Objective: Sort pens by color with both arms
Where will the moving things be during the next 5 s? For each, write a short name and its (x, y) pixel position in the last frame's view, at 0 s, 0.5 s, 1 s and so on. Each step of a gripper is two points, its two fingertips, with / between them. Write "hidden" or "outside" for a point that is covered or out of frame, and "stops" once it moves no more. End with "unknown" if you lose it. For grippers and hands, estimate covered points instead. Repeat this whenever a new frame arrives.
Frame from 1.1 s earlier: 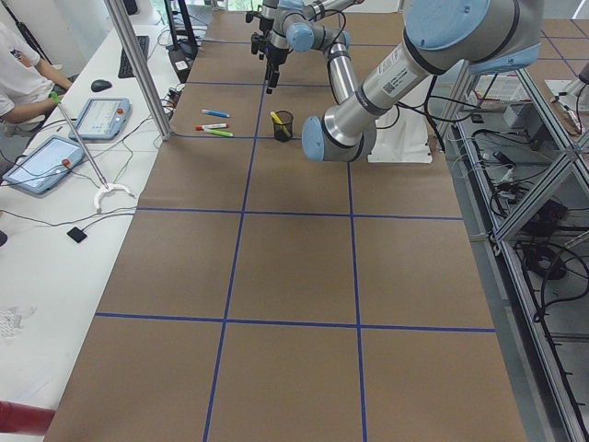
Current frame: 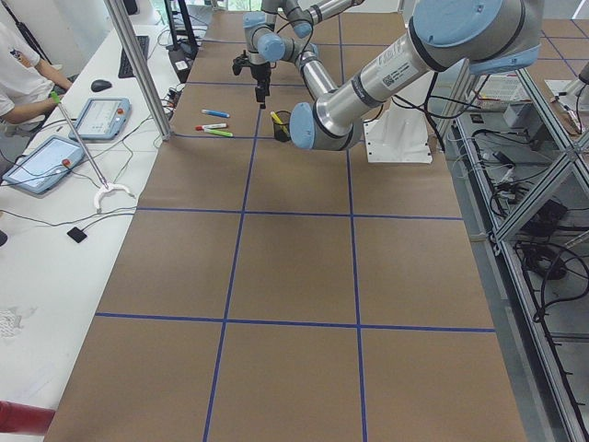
yellow marker pen: (281, 124) (281, 124) (281, 124) (280, 123) (279, 117) (277, 111) (271, 106) (240, 108) (213, 113) (204, 130) (203, 141)
robot's left gripper: (263, 109)/(267, 97) (267, 115)/(269, 103) (271, 117)/(273, 108) (274, 119)/(276, 111) (276, 118)/(276, 115) (273, 116)/(273, 113) (265, 93)/(266, 90) (246, 85)/(246, 82) (207, 105)/(207, 102) (202, 126)/(202, 123) (206, 138)/(206, 134)

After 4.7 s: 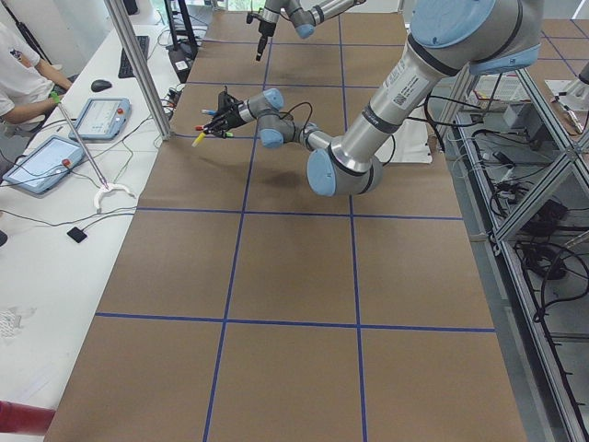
yellow marker pen: (201, 137) (205, 143) (209, 150) (212, 153) (212, 153) hidden hidden (212, 153) stops
robot's left gripper: (205, 135)/(206, 132) (206, 138)/(206, 134) (211, 139)/(211, 128) (211, 136)/(216, 119) (218, 175)/(228, 161) (226, 216)/(237, 197) (238, 243)/(247, 220) (246, 252)/(254, 229) (248, 249)/(256, 226) (245, 244)/(254, 220) (245, 243)/(254, 219)
robot's right gripper: (259, 62)/(261, 57) (259, 62)/(261, 57) (258, 62)/(260, 57) (254, 51)/(256, 46) (252, 34)/(253, 27) (261, 33)/(260, 25) (266, 28)/(266, 21) (268, 25)/(268, 17) (269, 25)/(269, 17) (275, 25)/(276, 18) (281, 26)/(281, 19)

